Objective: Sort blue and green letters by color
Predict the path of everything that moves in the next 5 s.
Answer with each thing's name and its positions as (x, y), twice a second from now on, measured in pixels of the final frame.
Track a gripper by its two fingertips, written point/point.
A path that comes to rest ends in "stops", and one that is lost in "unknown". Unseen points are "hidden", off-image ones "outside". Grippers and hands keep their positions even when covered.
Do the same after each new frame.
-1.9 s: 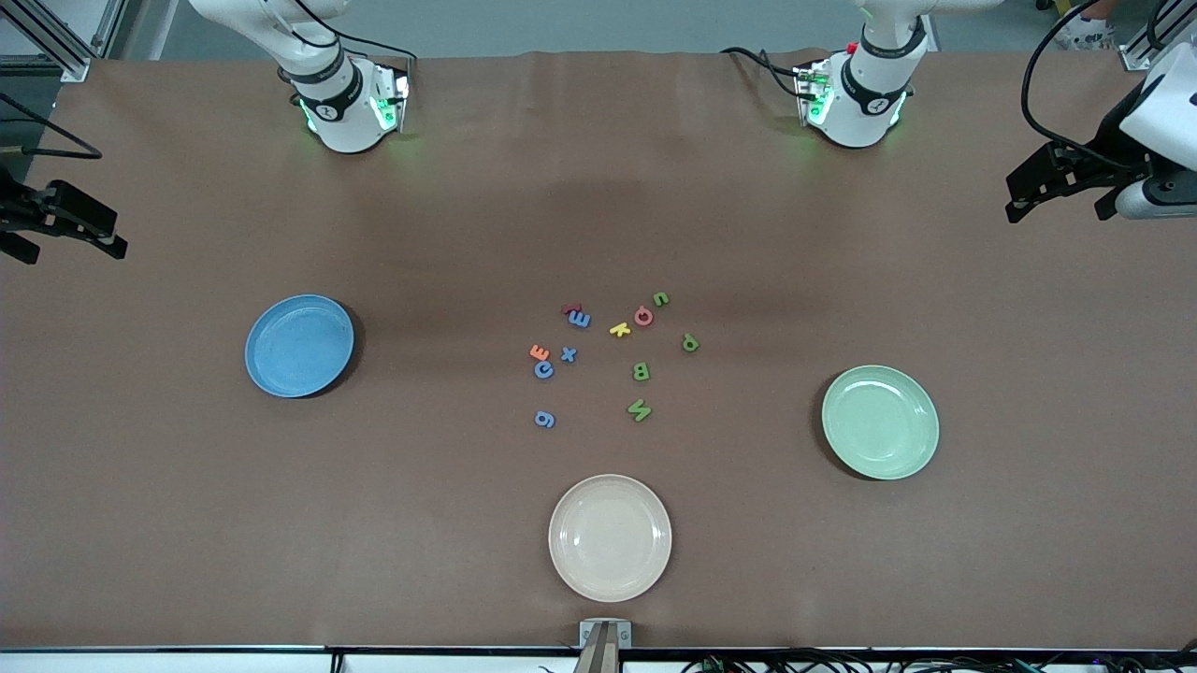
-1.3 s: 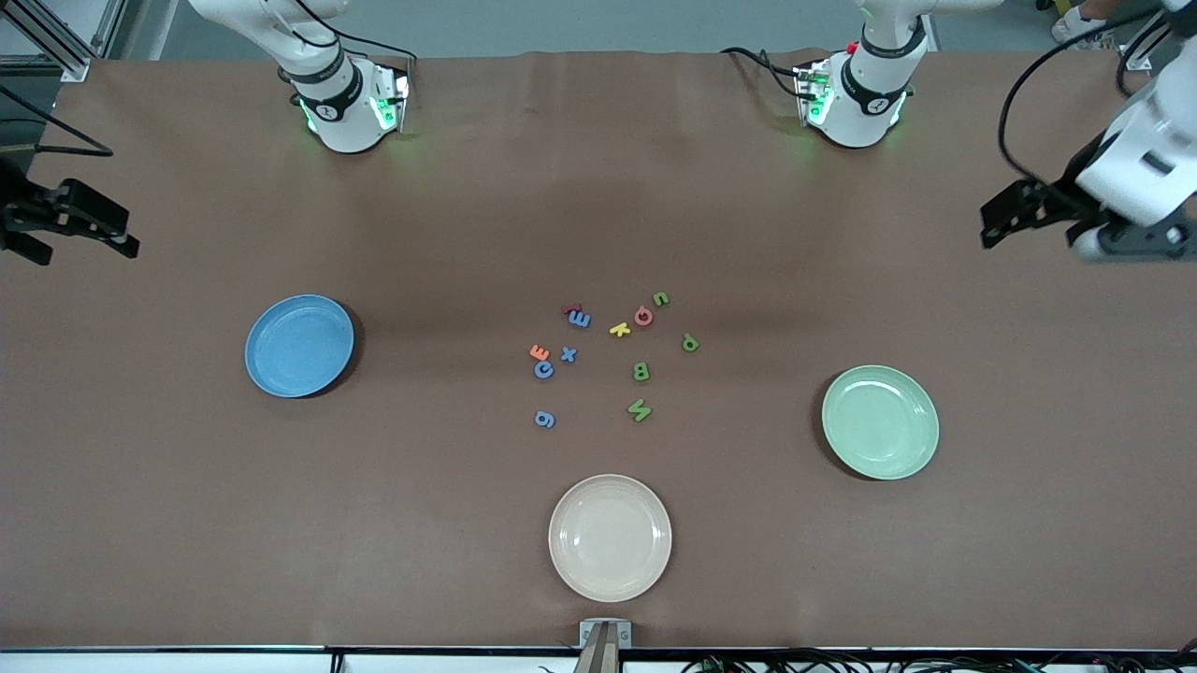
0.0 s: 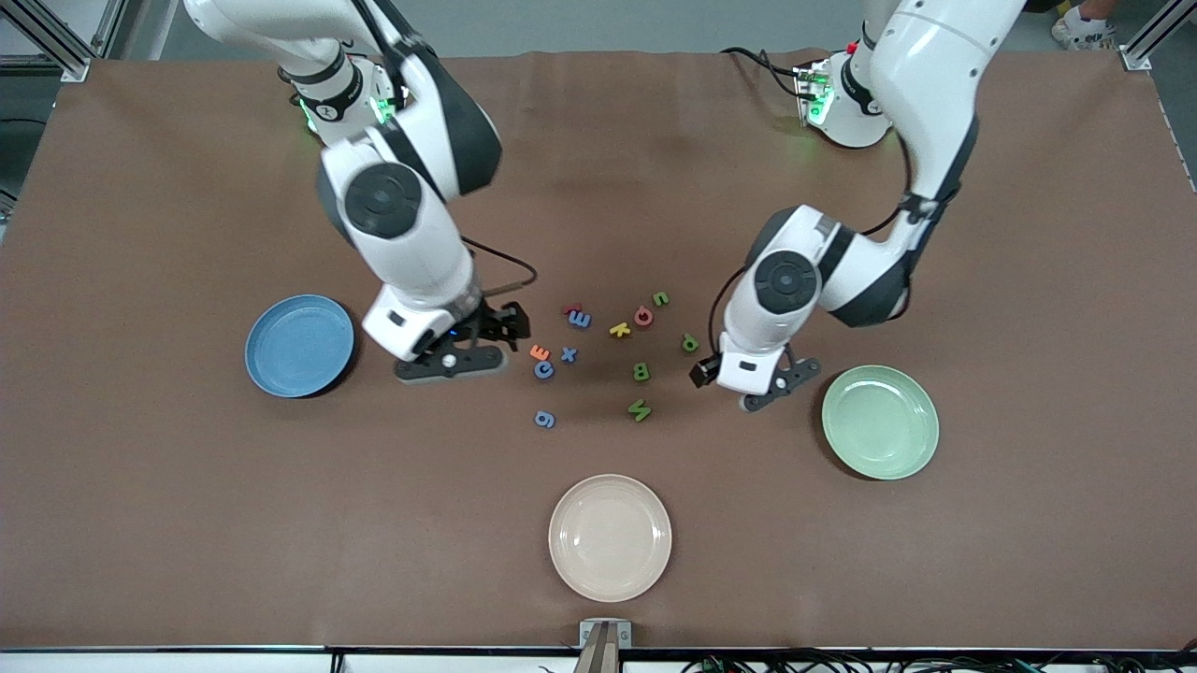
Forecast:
green letter p: (690, 342) hidden hidden hidden hidden hidden hidden hidden hidden (892, 417) (892, 417)
robot's left gripper: (707, 380)/(750, 354) (680, 367)/(712, 341) (683, 356)/(708, 335) (681, 353)/(702, 336) (701, 369)/(711, 360) (833, 409)/(845, 401) (893, 417)/(906, 410) (849, 426)/(888, 408) (718, 388)/(760, 374) (636, 368)/(672, 357) (628, 376)/(658, 366)
robot's right gripper: (450, 353)/(512, 345) (512, 375)/(565, 373) (517, 397)/(567, 396) (522, 405)/(569, 404) (528, 411)/(570, 411) (535, 416)/(565, 416) (538, 420)/(557, 420) (510, 433)/(530, 434) (421, 424)/(442, 423) (297, 408)/(318, 403) (268, 374)/(287, 369)

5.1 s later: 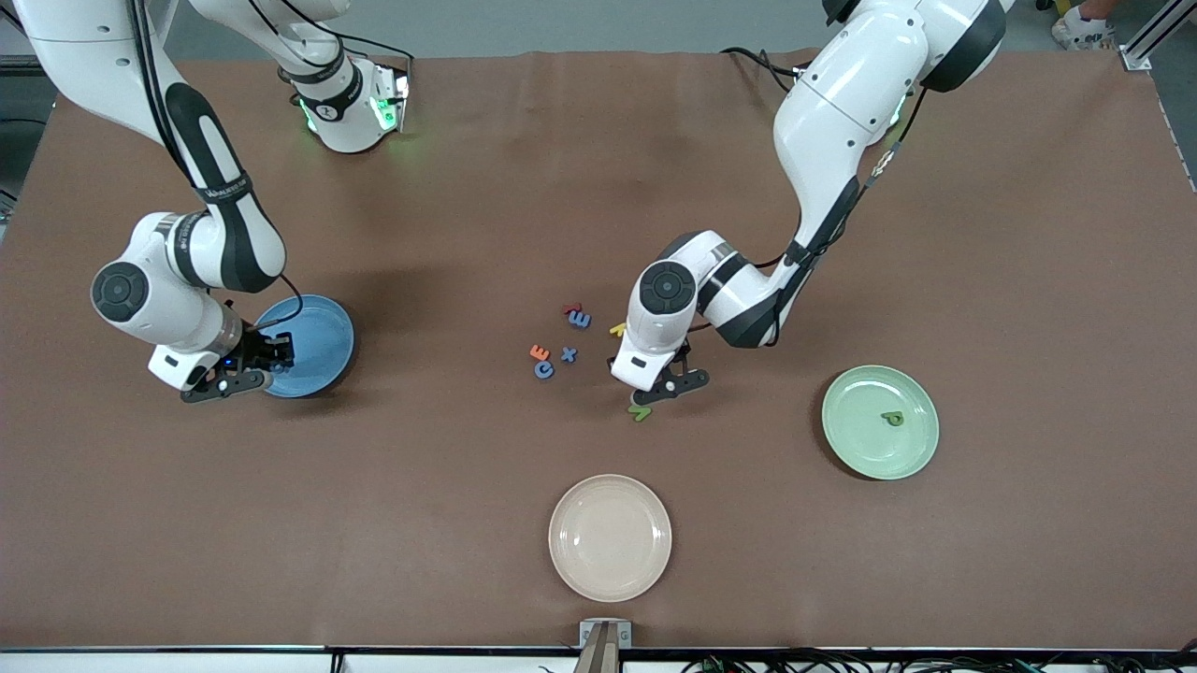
robot's left gripper: (629, 376)/(657, 367) (655, 388)/(668, 383) (783, 413)/(798, 408) (869, 409)/(884, 404) (869, 414)/(897, 404) (788, 420)/(834, 401) (673, 419)/(707, 396) (632, 433)/(657, 405) (622, 423)/(646, 397) (628, 421)/(642, 407) (697, 437)/(711, 422)
robot's right gripper: (270, 368)/(289, 363) (272, 346)/(290, 342) (276, 334)/(294, 330) (267, 340)/(306, 330) (340, 355)/(384, 351) (443, 357)/(488, 359) (506, 352)/(550, 351) (519, 358)/(561, 356) (516, 370)/(556, 369) (521, 371)/(556, 370) (529, 371)/(554, 370)

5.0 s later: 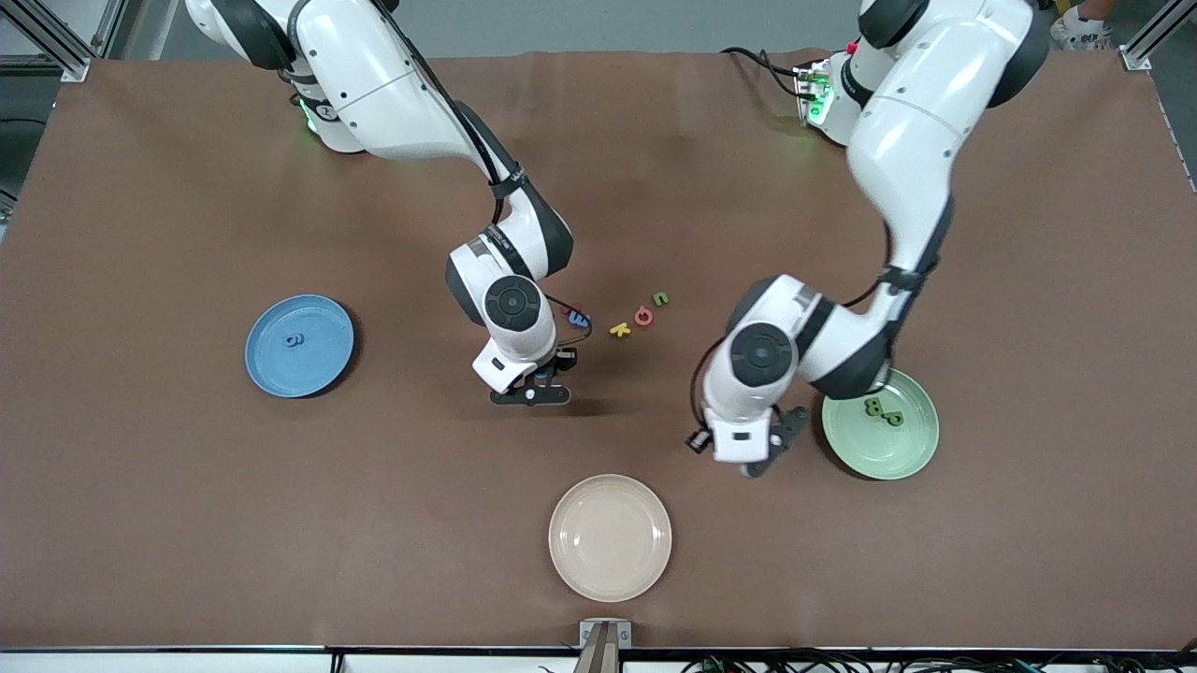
robot's left gripper: (703, 438)/(716, 422) (829, 426)/(845, 413) (872, 410)/(889, 399) (878, 410)/(904, 395) (809, 391)/(854, 368) (725, 341)/(764, 319) (666, 313)/(700, 293) (652, 307)/(682, 289) (652, 304)/(678, 287) (652, 305)/(677, 289) (658, 305)/(668, 299)
robot's right gripper: (530, 371)/(553, 370) (527, 377)/(545, 377) (475, 389)/(494, 389) (409, 367)/(428, 363) (351, 352)/(369, 347) (320, 352)/(337, 346) (314, 347)/(331, 342) (306, 347)/(337, 337) (316, 344)/(355, 332) (406, 355)/(449, 350) (506, 355)/(547, 358)

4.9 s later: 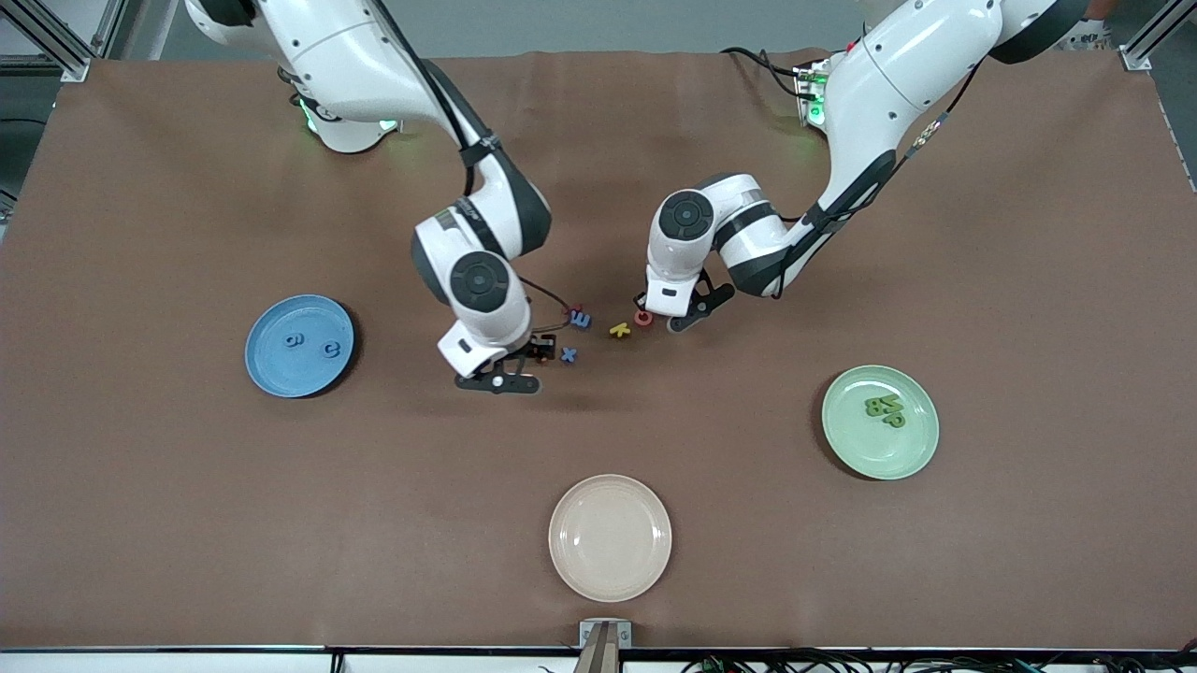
robot's left gripper: (657, 305)/(669, 297) (679, 326)/(689, 318) (761, 370)/(772, 362) (839, 403)/(852, 396) (883, 419)/(896, 413) (879, 424)/(899, 415) (898, 438)/(951, 418) (935, 427)/(997, 411) (935, 417)/(1002, 402) (940, 403)/(1009, 387) (971, 324)/(1043, 312)
robot's right gripper: (498, 355)/(540, 357) (530, 358)/(570, 363) (551, 352)/(589, 357) (559, 353)/(593, 357) (564, 354)/(587, 357) (565, 355)/(584, 358) (568, 356)/(581, 358) (542, 358)/(555, 360) (471, 368)/(485, 368) (360, 361)/(374, 357) (320, 353)/(333, 348)

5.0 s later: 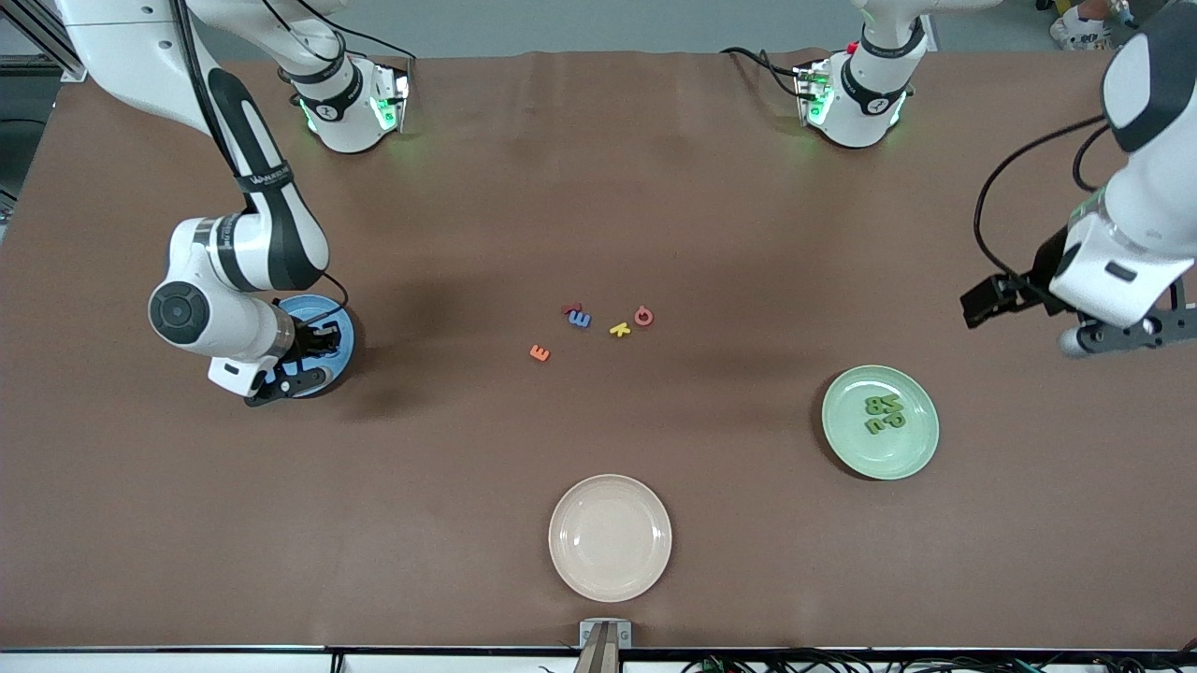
robot's left gripper: (971, 321)/(1044, 308) (985, 251)/(1060, 243) (979, 233)/(1055, 226) (981, 233)/(1056, 226) stops
robot's right gripper: (319, 352)/(332, 347) (304, 343)/(316, 338) (302, 339)/(320, 331) (312, 340)/(346, 326) (411, 331)/(448, 325) (521, 316)/(558, 318) (552, 316)/(588, 320) (563, 317)/(598, 320) (565, 319)/(598, 323) stops

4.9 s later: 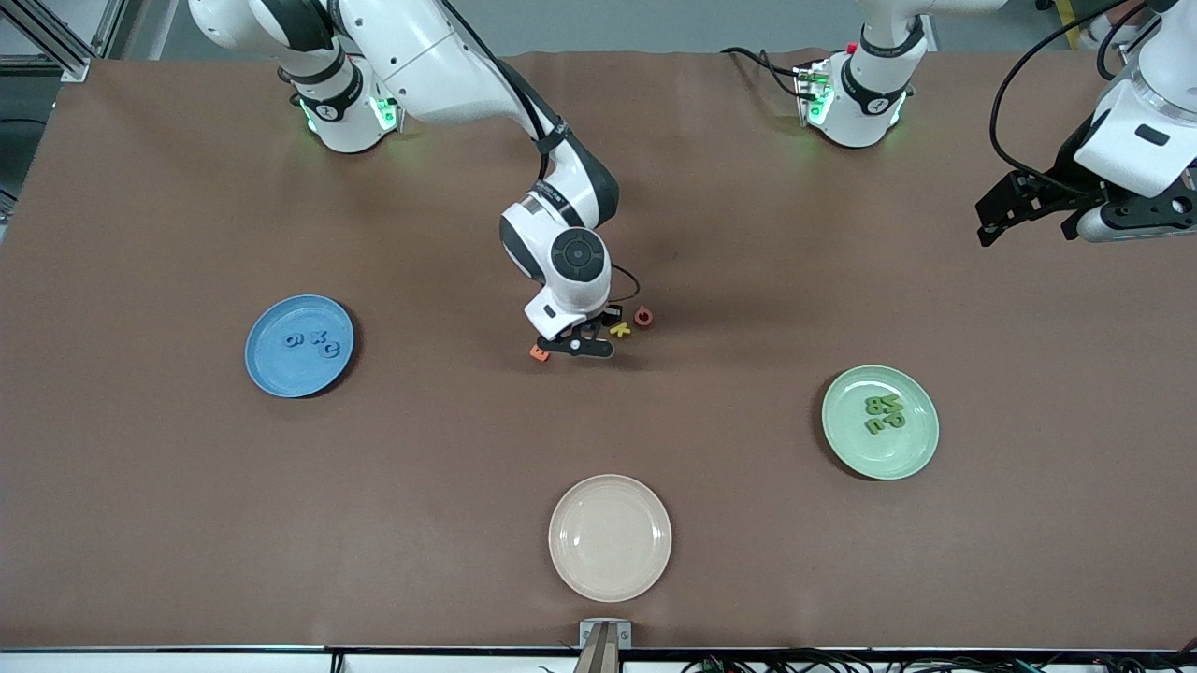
robot's left gripper: (984, 241)/(1061, 235) (984, 241)/(1060, 235) (983, 241)/(1059, 235) (983, 241)/(1059, 235) (980, 247)/(1056, 240) (981, 249)/(1058, 243) (977, 261)/(1053, 256) stops
robot's right gripper: (574, 321)/(594, 323) (553, 323)/(574, 325) (468, 334)/(490, 332) (340, 359)/(361, 351) (258, 385)/(279, 377) (265, 386)/(285, 378) (282, 375)/(301, 368) (271, 380)/(306, 367) (236, 355)/(282, 343) (168, 299)/(228, 293) (131, 294)/(199, 291)

